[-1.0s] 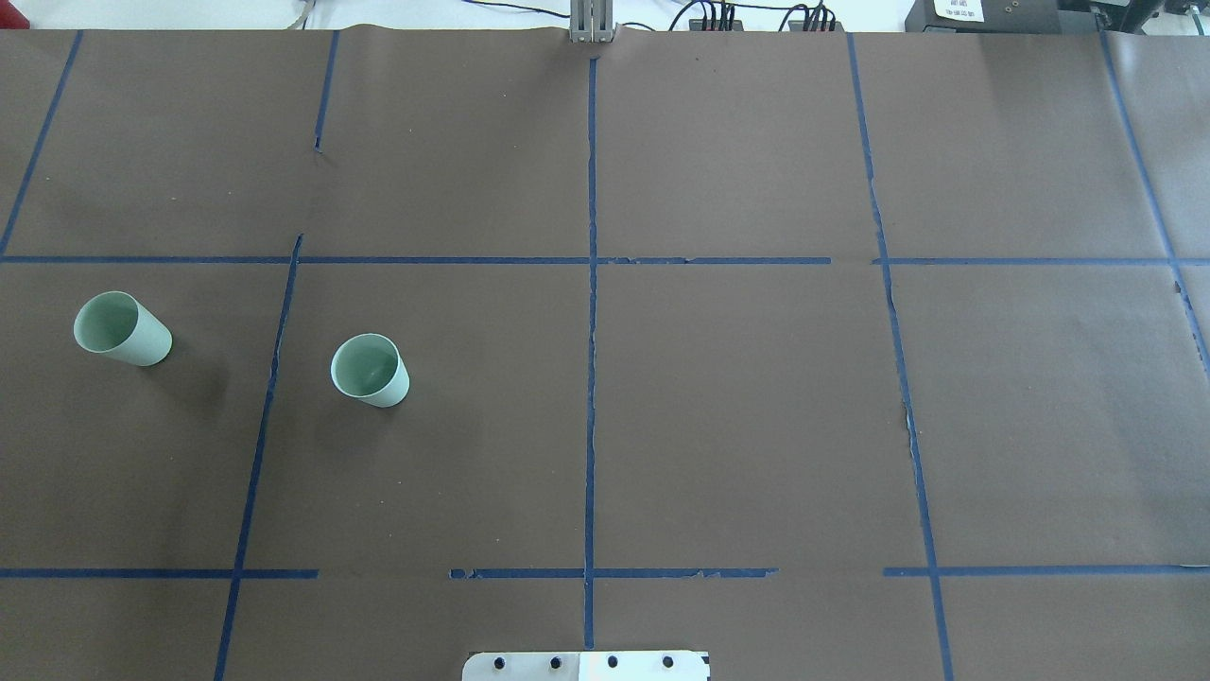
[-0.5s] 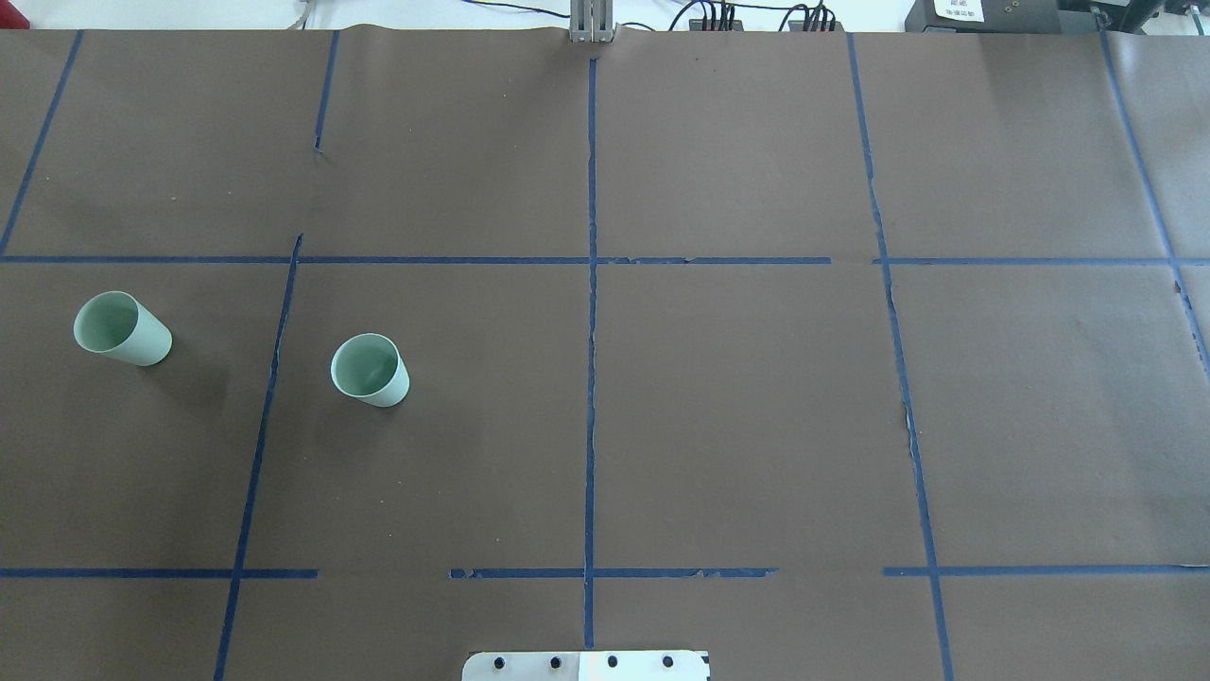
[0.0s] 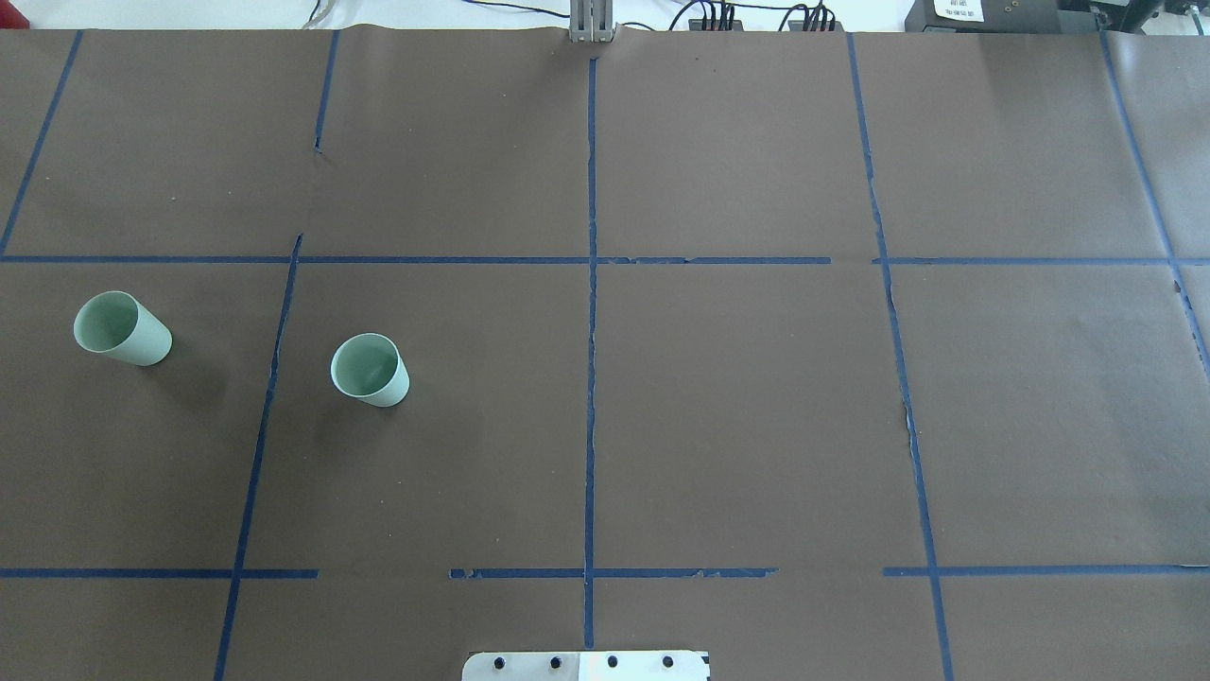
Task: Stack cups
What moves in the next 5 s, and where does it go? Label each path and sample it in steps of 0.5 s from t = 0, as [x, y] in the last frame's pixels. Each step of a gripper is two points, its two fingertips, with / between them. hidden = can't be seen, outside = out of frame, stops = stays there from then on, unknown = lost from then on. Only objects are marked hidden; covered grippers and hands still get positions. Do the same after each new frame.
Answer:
light green cup: [123, 329] [123, 329] [123, 329] [123, 329] [123, 329] [123, 328] [127, 320] [120, 274] [246, 279] [324, 314] [334, 324]
black robot gripper: outside outside [79, 293]/[2, 297] [94, 303]/[17, 306] [116, 322]/[46, 324] [112, 328]/[75, 329] [98, 322]/[89, 323] [86, 279]/[76, 281] [212, 286]/[203, 288] [294, 322]/[285, 326] [306, 332]/[296, 335]

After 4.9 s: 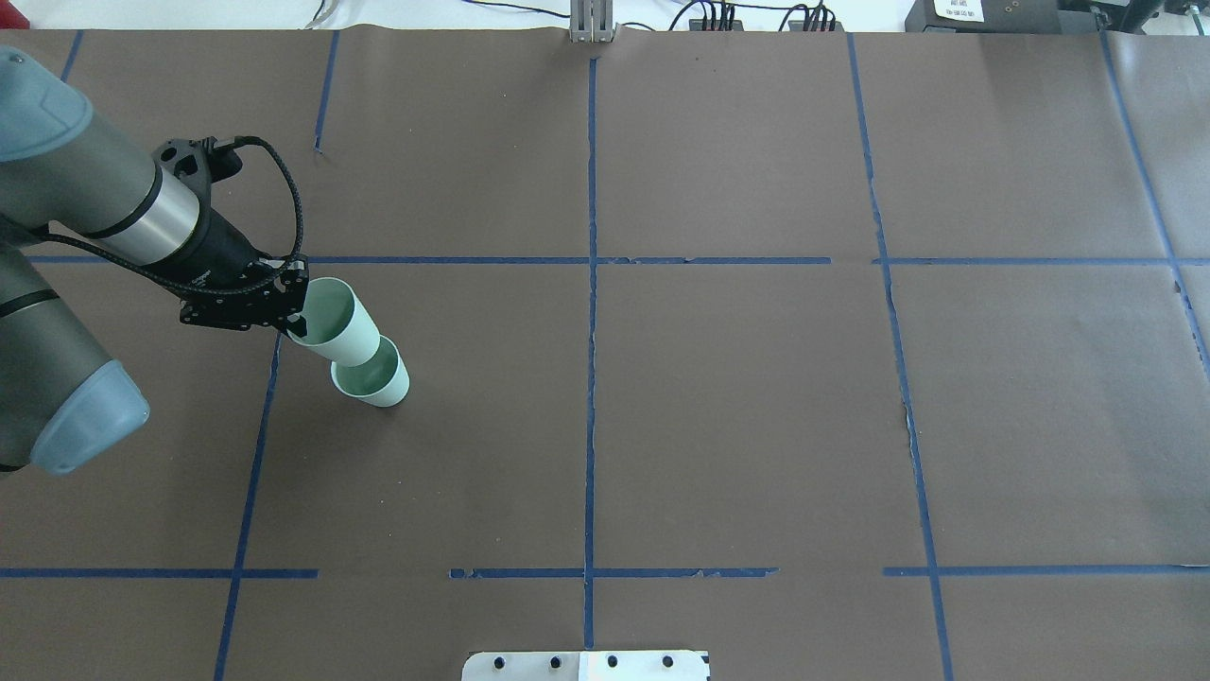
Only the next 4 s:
light green cup: [333, 322] [340, 335] [360, 360] stops
black robot gripper: [304, 329]/[295, 333] [311, 343]/[302, 347] [330, 345]/[290, 358] [325, 322]/[250, 342] [182, 285]/[132, 303] [8, 250]/[0, 261] outside outside outside

